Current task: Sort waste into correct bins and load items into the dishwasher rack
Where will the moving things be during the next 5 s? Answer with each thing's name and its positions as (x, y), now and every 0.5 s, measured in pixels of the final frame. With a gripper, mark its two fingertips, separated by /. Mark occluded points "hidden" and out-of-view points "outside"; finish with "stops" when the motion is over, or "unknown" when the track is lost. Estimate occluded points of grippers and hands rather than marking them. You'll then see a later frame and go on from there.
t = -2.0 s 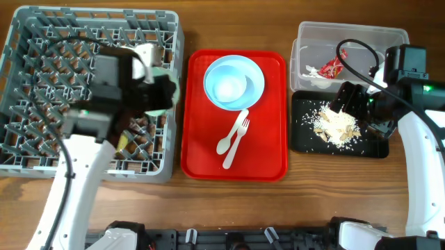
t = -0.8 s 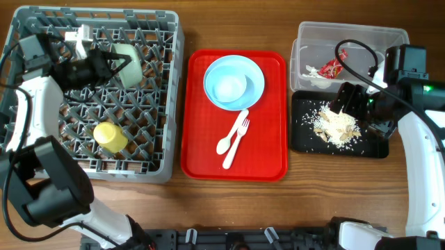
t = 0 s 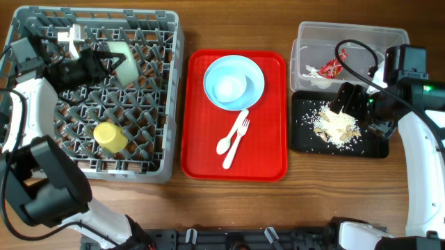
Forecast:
pale green bowl: (123, 63) (118, 65) (112, 75) (105, 85) (105, 85) (105, 85) (105, 85) (105, 85) (105, 85) hidden hidden
light blue bowl: (226, 85) (226, 85) (226, 85) (226, 85) (226, 85) (226, 85) (225, 82) (224, 76) (223, 69) (172, 37) (156, 48)
robot's left gripper: (125, 57)/(125, 57) (119, 62)/(120, 62) (104, 85)/(103, 69) (98, 97)/(102, 74) (145, 76)/(174, 72) (220, 63)/(251, 75) (234, 90)/(253, 97) (243, 89)/(243, 89) (244, 70)/(244, 70) (186, 36)/(186, 36) (154, 42)/(154, 42)

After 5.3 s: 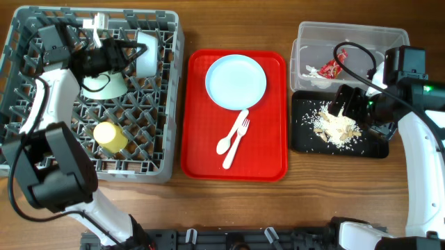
light blue bowl: (147, 54) (140, 61) (134, 68) stops
robot's left gripper: (146, 48)/(146, 48) (126, 55)/(129, 48) (113, 60)/(121, 45) (117, 61)/(136, 46) (192, 93)/(224, 94) (220, 123)/(248, 130) (232, 133)/(258, 142) (236, 136)/(259, 144) (239, 142)/(254, 147) (242, 144)/(249, 147) (242, 144)/(250, 148)

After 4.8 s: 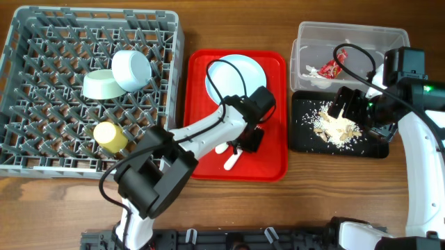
white plastic fork: (241, 146) (241, 146) (239, 144) (201, 108) (164, 104) (157, 95) (165, 84) (168, 81) stops
robot's left gripper: (242, 144)/(250, 148) (242, 145)/(247, 147) (244, 143)/(244, 144) (198, 101)/(199, 101) (149, 93)/(150, 93) (155, 102)/(160, 102) (152, 94)/(171, 93) (211, 103)/(231, 109) (216, 130)/(234, 136) (213, 143)/(230, 151) (219, 142)/(236, 151)

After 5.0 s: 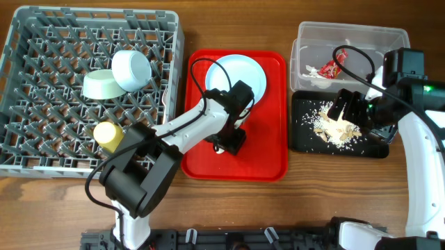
white plastic spoon: (232, 132) (232, 132) (232, 132) (234, 131) (241, 127) (248, 123) stops
robot's left gripper: (219, 142)/(236, 151) (216, 143)/(231, 151) (217, 144)/(229, 151) (220, 146)/(230, 152) (222, 147)/(227, 150) (221, 147)/(226, 150) (226, 126)/(243, 137) (228, 122)/(246, 135) (229, 122)/(246, 135) (232, 128)/(243, 137) (230, 129)/(242, 139)

